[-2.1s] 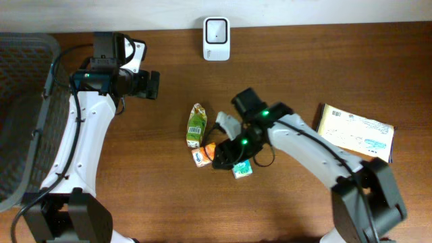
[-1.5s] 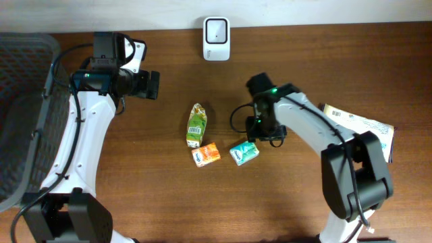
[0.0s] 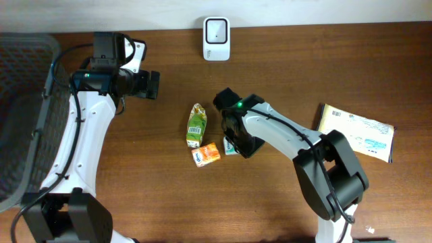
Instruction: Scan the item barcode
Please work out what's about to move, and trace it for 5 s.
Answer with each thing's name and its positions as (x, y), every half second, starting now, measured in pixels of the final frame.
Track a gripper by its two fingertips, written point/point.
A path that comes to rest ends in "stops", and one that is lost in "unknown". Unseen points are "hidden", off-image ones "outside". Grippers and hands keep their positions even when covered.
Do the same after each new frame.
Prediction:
teal tissue pack: (236, 145) (243, 115) (249, 119) (260, 83) (231, 34) (222, 21) (233, 33) (265, 76) (297, 118) (303, 127) (303, 127)
robot's right gripper: (239, 145)/(247, 153) (246, 112)/(246, 112) (250, 120)/(257, 117) (259, 93)/(259, 93) (253, 68)/(254, 68) (218, 27)/(218, 26) (222, 27)/(222, 27) (240, 37)/(240, 37) (300, 121)/(313, 122) (202, 152)/(213, 138) (199, 157)/(205, 141)

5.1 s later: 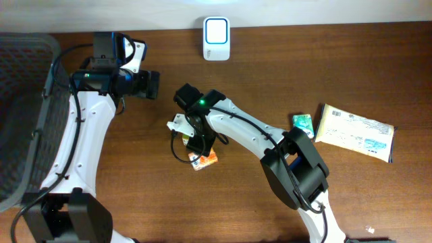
orange tissue pack: (203, 159) (222, 144) (249, 120) (251, 109) (259, 82) hidden hidden hidden (308, 119) hidden hidden
robot's right gripper: (198, 155)/(204, 138) (210, 151)/(210, 151) (255, 112)/(266, 112) (241, 101)/(241, 101) (270, 73)/(270, 73) (223, 14)/(223, 14) (226, 29)/(227, 28) (232, 55)/(232, 55) (297, 119)/(328, 119) (191, 105)/(213, 107) (233, 134)/(250, 129)

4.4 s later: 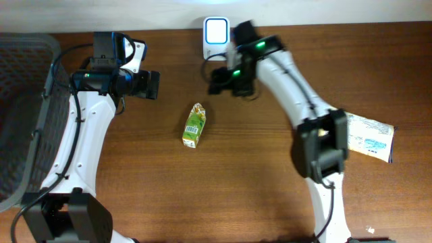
green snack pouch: (194, 126) (199, 128) (204, 130) (207, 132) (241, 106) (234, 91) (234, 54) (235, 30) (232, 20) hidden (265, 56)
robot's right gripper: (209, 94)/(230, 95) (217, 125)/(235, 122) (215, 141)/(223, 126) (242, 116)/(242, 116) (241, 123)/(264, 115) (240, 119)/(241, 119) (239, 78)/(239, 78) (239, 19)/(240, 19) (237, 26)/(237, 26) (237, 32)/(237, 31) (279, 98)/(279, 98)

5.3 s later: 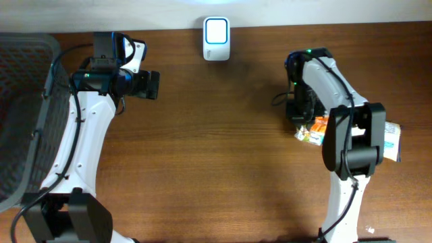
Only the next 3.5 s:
robot's left gripper: (120, 76)/(154, 82) (120, 76)/(154, 82) (120, 76)/(154, 82) (120, 76)/(154, 82) (108, 70)/(147, 77) (111, 149)/(149, 153) (108, 152)/(146, 155) unknown
robot's right gripper: (302, 130)/(305, 130) (324, 114)/(373, 105) (317, 127)/(362, 119) (297, 150)/(332, 143) stops

